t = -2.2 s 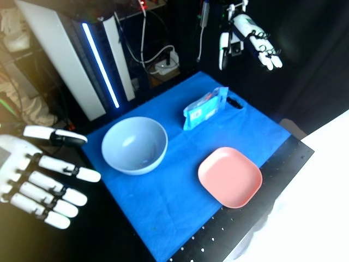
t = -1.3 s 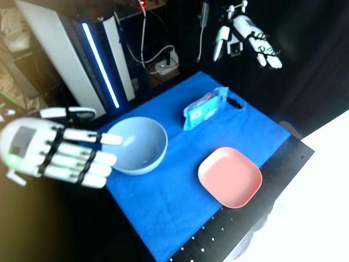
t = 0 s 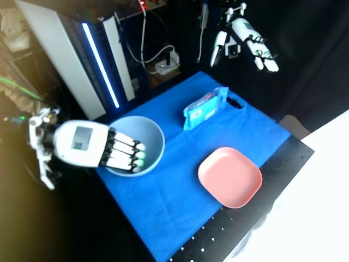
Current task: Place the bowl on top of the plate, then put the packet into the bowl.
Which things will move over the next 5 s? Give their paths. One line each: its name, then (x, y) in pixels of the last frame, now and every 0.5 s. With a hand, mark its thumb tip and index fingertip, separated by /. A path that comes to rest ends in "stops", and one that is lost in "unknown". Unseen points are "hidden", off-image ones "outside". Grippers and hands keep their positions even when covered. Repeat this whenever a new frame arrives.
light blue bowl: (133, 146) (130, 155) (128, 165) (154, 168) (187, 171) (217, 172) (234, 166) (238, 158) (237, 156) (239, 156) (236, 169)
pink square plate: (230, 177) (230, 177) (230, 177) (230, 177) (230, 177) (230, 177) (230, 177) (231, 176) (234, 172) (235, 172) (231, 178)
left robot hand: (116, 136)/(144, 147) (121, 134)/(144, 144) (126, 131)/(143, 141) (151, 133)/(167, 142) (182, 135)/(196, 143) (209, 137)/(221, 144) (225, 134)/(237, 142) (232, 127)/(248, 135) (231, 125)/(255, 133) (223, 130)/(244, 140) (216, 139)/(231, 148)

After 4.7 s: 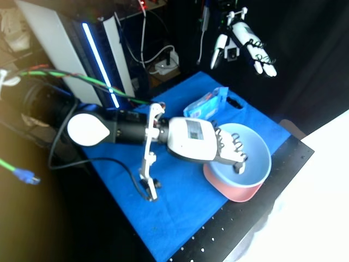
light blue bowl: (239, 157) (233, 177) (234, 174) (234, 171) stops
pink square plate: (235, 172) (228, 183) stops
blue wipes packet: (206, 108) (206, 108) (206, 108) (206, 108) (206, 108) (206, 108) (206, 108) (206, 108) (209, 108) (219, 100) (236, 96)
left robot hand: (220, 133)/(238, 144) (214, 143)/(227, 152) (214, 140)/(235, 144) (213, 138)/(243, 136) (184, 129)/(226, 132) (149, 137)/(193, 157) (122, 124)/(155, 139) (108, 108)/(132, 127) (109, 109)/(134, 129) (109, 111)/(133, 134) (110, 113)/(133, 138)
right robot hand: (212, 68)/(260, 73) (211, 69)/(259, 74) (210, 69)/(259, 74) (210, 69)/(258, 75) (206, 65)/(257, 71) (197, 74)/(242, 90) (190, 89)/(223, 111) (189, 97)/(210, 121) (203, 96)/(214, 117) (218, 86)/(224, 109) (235, 78)/(242, 105)

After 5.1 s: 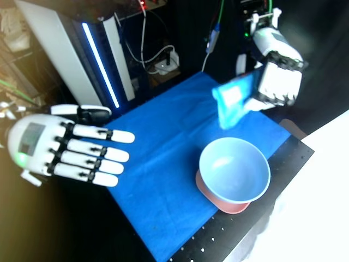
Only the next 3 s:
blue wipes packet: (241, 97) (240, 133) (236, 146) (241, 155) (245, 163) (247, 166) (247, 166)
left robot hand: (111, 113)/(134, 138) (112, 118)/(135, 146) (113, 122)/(135, 151) (112, 122)/(134, 149) (111, 122)/(132, 146) (92, 124)/(103, 151) (68, 127)/(64, 158)
right robot hand: (239, 78)/(246, 106) (239, 111)/(246, 143) (238, 123)/(244, 155) (232, 106)/(264, 126) (227, 88)/(283, 97) (216, 74)/(275, 76) (204, 63)/(252, 63)

